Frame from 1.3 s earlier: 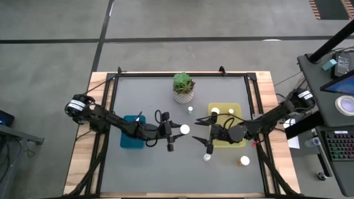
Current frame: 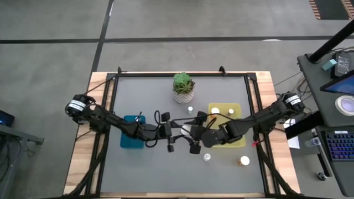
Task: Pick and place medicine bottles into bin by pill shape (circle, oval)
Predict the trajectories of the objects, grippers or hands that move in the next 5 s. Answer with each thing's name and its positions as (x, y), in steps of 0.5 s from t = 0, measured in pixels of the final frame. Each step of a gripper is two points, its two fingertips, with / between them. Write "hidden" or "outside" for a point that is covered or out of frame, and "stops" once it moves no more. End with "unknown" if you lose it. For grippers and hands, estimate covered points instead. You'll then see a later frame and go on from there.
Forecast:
orange pill bottle with white cap: (185, 130) (192, 127) (199, 125) (206, 122) (217, 120) (225, 119) (226, 119) (226, 119) (226, 119) hidden hidden
robot's left gripper: (185, 128)/(186, 134) (185, 127)/(186, 135) (184, 126)/(186, 136) (184, 126)/(185, 136) (184, 126)/(185, 136) (184, 126)/(185, 136) (184, 126)/(185, 136) (184, 126)/(185, 136) (182, 125)/(183, 136) (173, 119)/(174, 130) (170, 118)/(171, 129)
robot's right gripper: (182, 135)/(184, 124) (182, 133)/(184, 125) (186, 132)/(189, 124) (202, 124)/(206, 117) (218, 120)/(222, 114) (223, 120)/(228, 115) (222, 121)/(228, 115) (221, 120)/(227, 114) (216, 118)/(221, 112) (209, 117)/(214, 111) (197, 114)/(202, 107)

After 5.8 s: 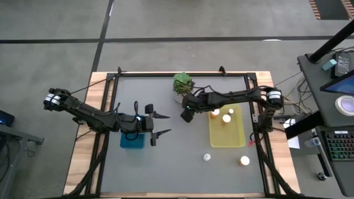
robot's left gripper: (170, 118)/(171, 129) (170, 118)/(171, 128) (170, 118)/(171, 128) (170, 118)/(171, 129) (166, 123)/(168, 132) (167, 127)/(168, 137) (170, 128)/(171, 138) (169, 129)/(170, 137) (170, 131)/(170, 134) (172, 134)/(172, 137) (173, 136)/(173, 139)
robot's right gripper: (187, 109)/(192, 103) (187, 109)/(192, 104) (187, 110)/(191, 106) (187, 114)/(189, 111) (179, 133)/(180, 129) (171, 134)/(172, 129) (168, 133)/(169, 129) (168, 133)/(169, 129) (168, 134)/(169, 128) (174, 138)/(175, 127) (177, 145)/(178, 134)

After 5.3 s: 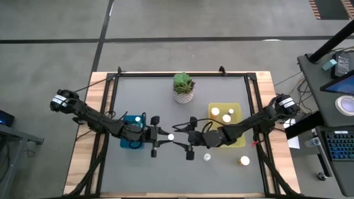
small white bottle: (171, 137) (171, 138) (170, 139) (174, 138) (177, 136) (178, 135) (178, 135) (167, 134) (153, 133) (145, 131) (141, 129)
robot's left gripper: (173, 136)/(173, 140) (174, 136)/(173, 140) (173, 137)/(173, 141) (173, 134)/(173, 142) (175, 132)/(174, 142) (180, 132)/(180, 142) (180, 133)/(180, 140) (180, 133)/(180, 137) (162, 133)/(163, 137) (138, 125)/(140, 128) (132, 122)/(134, 125)
robot's right gripper: (173, 142)/(174, 132) (167, 144)/(169, 134) (168, 141)/(168, 137) (169, 141)/(170, 137) (177, 138)/(178, 135) (177, 137)/(178, 133) (177, 137)/(178, 133) (176, 138)/(177, 132) (179, 138)/(181, 128) stops

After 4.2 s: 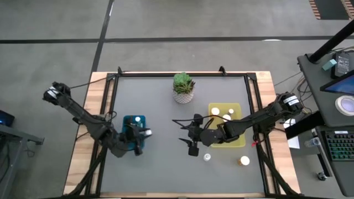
small white bottle: (148, 133) (144, 130) (140, 128) (136, 125) (136, 125) (136, 125) hidden hidden hidden hidden hidden
robot's left gripper: (151, 131)/(152, 134) (134, 122)/(136, 125) (132, 122)/(134, 125) (131, 122)/(134, 127) (137, 126)/(139, 131) (154, 134)/(154, 142) (157, 131)/(158, 139) (157, 131)/(158, 139) (157, 130)/(158, 137) (157, 128)/(158, 135) (157, 127)/(158, 134)
robot's right gripper: (179, 138)/(181, 129) (179, 138)/(181, 129) (179, 138)/(181, 129) (179, 138)/(181, 129) (179, 138)/(181, 129) (189, 145)/(190, 137) (202, 160)/(205, 153) (207, 162)/(213, 157) (202, 166)/(208, 162) (205, 162)/(212, 158) (204, 160)/(212, 157)

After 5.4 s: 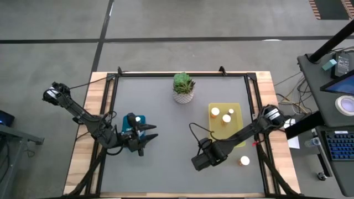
robot's right gripper: (204, 161)/(211, 157) (204, 160)/(210, 157) (203, 163)/(207, 159) (189, 183)/(190, 178) (211, 145)/(215, 141) (212, 135)/(215, 131) (203, 156)/(198, 151) (199, 154)/(195, 149) (224, 125)/(228, 122) (222, 128)/(226, 126) (219, 132)/(222, 129)

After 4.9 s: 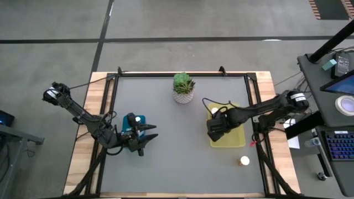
robot's right gripper: (219, 131)/(223, 129) (218, 132)/(223, 129) (217, 132)/(223, 128) (213, 141)/(219, 137) (227, 168)/(235, 164) (242, 167)/(254, 161) (241, 165)/(253, 159) (240, 165)/(252, 160) (241, 165)/(249, 162) (239, 169)/(246, 166) (215, 166)/(221, 162)

